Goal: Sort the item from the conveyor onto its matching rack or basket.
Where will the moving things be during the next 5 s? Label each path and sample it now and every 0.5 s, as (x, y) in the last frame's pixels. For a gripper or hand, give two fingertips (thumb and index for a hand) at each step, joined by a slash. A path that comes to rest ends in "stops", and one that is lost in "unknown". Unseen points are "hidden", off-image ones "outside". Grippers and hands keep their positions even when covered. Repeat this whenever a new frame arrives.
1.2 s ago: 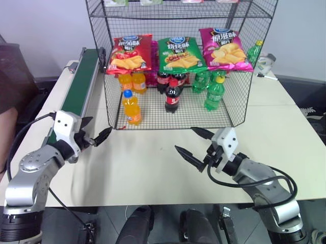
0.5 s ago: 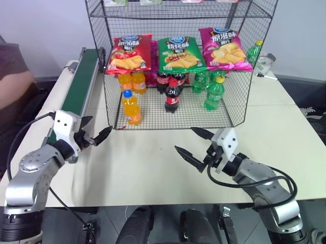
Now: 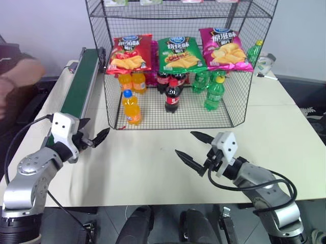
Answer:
orange soda bottle with blue cap: (131, 108) (131, 108) (83, 81) (63, 64) (71, 58) (73, 59) (67, 70) (61, 82) (55, 96) (46, 113) (45, 119)
left gripper: (90, 118)/(110, 128) (89, 117)/(109, 126) (81, 119)/(102, 126) (68, 120)/(92, 125) (55, 119)/(82, 122) (44, 119)/(74, 120) (38, 120)/(69, 121) (33, 121)/(63, 121) (28, 118)/(58, 117) (27, 116)/(53, 113) (30, 113)/(53, 109)
right gripper: (175, 149)/(190, 132) (173, 149)/(189, 132) (171, 146)/(187, 129) (170, 144)/(186, 127) (169, 144)/(184, 126) stops
human hand: (5, 104)/(2, 117) (113, 93)/(118, 97) (71, 61)/(80, 58) (41, 44)/(50, 38) (39, 42)/(46, 37) (38, 41)/(44, 37) outside outside outside outside outside

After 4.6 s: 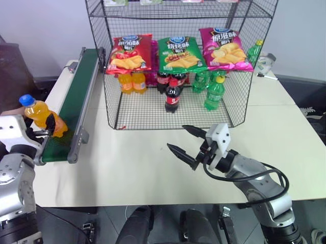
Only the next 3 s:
orange soda bottle with blue cap: (44, 117) (45, 119) (93, 113) (129, 108) stops
left gripper: (27, 116)/(52, 113) (30, 112)/(53, 108) (82, 105)/(102, 103) (121, 100)/(137, 99) (119, 99)/(136, 99) (111, 98)/(130, 102) (103, 98)/(123, 105)
right gripper: (167, 143)/(182, 126) (167, 143)/(182, 125) (168, 142)/(184, 125) (171, 141)/(188, 125) stops

